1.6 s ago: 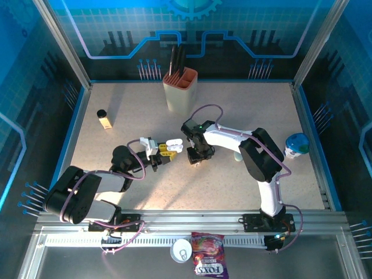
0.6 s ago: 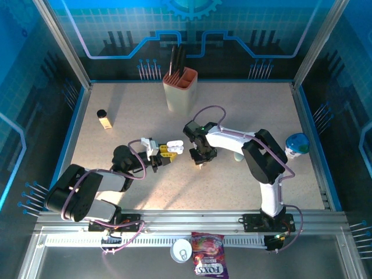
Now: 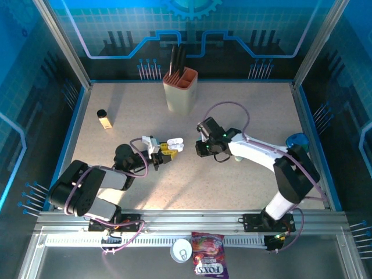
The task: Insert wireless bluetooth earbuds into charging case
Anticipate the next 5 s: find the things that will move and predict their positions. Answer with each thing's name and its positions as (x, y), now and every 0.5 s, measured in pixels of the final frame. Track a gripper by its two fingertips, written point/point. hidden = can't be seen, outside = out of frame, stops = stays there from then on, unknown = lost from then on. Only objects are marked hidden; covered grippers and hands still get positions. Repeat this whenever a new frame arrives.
white earbud charging case: (176, 145) (181, 141) (187, 138) (188, 137) (188, 136) (188, 134) (190, 133) (191, 134) stops
robot's left gripper: (175, 146)/(177, 149) (185, 143)/(187, 145) (186, 140)/(188, 142) (189, 139)/(190, 141) (189, 138)/(190, 140) (189, 137)/(190, 138) (190, 136)/(192, 137) (192, 137)/(193, 139) stops
robot's right gripper: (200, 147)/(203, 147) (201, 129)/(204, 128) (198, 122)/(201, 121) (195, 124)/(197, 123) (194, 124)/(197, 123) (194, 125)/(198, 123) (200, 118)/(208, 117) (206, 125)/(209, 124) (205, 128)/(208, 127) (202, 131)/(206, 130) (201, 133)/(205, 131)

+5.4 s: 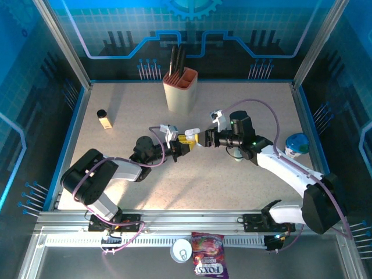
white earbud charging case: (192, 135) (192, 135) (191, 135) (163, 121) (144, 117) (140, 117) (140, 118) (142, 119) (156, 129) (171, 139) (177, 142)
robot's left gripper: (193, 138)/(195, 140) (193, 138)/(195, 140) (191, 137)/(193, 140) (163, 124)/(166, 125) (143, 121)/(146, 122) (141, 122)/(143, 123) (140, 123)/(143, 124) (142, 123)/(145, 124) (155, 136)/(158, 137) (173, 145)/(175, 147) (176, 146)/(178, 148)
robot's right gripper: (197, 133)/(203, 131) (191, 132)/(201, 129) (194, 127)/(204, 123) (192, 130)/(203, 127) (156, 138)/(167, 134) (146, 142)/(154, 138) (150, 146)/(152, 145) (160, 149)/(162, 148) (189, 144)/(191, 143) (193, 128)/(195, 127) (180, 125)/(182, 123)

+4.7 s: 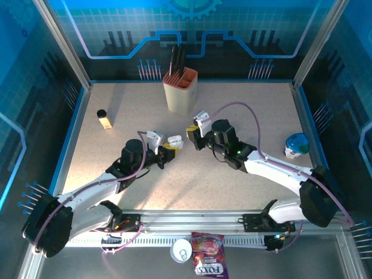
white earbud charging case: (176, 143) (177, 141) (179, 139) (179, 139) (180, 139) (180, 138) (181, 137) (183, 140) (184, 144) (184, 146) (185, 149)
robot's left gripper: (175, 146)/(177, 147) (177, 146)/(179, 147) (179, 143)/(181, 145) (180, 142)/(181, 143) (180, 142)/(182, 143) (181, 141)/(183, 142) (181, 140)/(183, 142) (182, 144)/(183, 147) stops
robot's right gripper: (190, 126)/(192, 125) (178, 127)/(179, 126) (176, 130)/(177, 128) (176, 130)/(177, 129) (177, 130)/(179, 128) (178, 131)/(180, 129) (182, 130)/(188, 124) (188, 123)/(198, 116) (186, 127)/(197, 121) (185, 133)/(196, 127) (187, 142)/(196, 133)

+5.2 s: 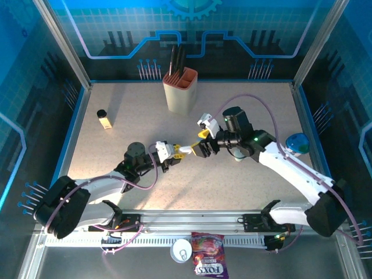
white earbud charging case: (185, 150) (186, 152) (186, 154) (197, 145) (202, 148) (201, 153) stops
robot's left gripper: (184, 149)/(185, 152) (184, 156)/(185, 160) (184, 157)/(185, 160) (181, 145)/(187, 166) (181, 143)/(189, 163) (179, 146)/(187, 166) (163, 131)/(178, 146) (131, 124)/(151, 130) (125, 132)/(145, 134) (121, 129)/(140, 129) (122, 126)/(141, 127)
robot's right gripper: (192, 143)/(200, 133) (193, 160)/(194, 146) (188, 158)/(188, 154) (200, 145)/(202, 142) (204, 145)/(207, 145) (200, 154)/(203, 154) (207, 139)/(222, 136) (240, 119)/(262, 116) (245, 132)/(265, 131) (242, 131)/(261, 129) (242, 131)/(262, 129)

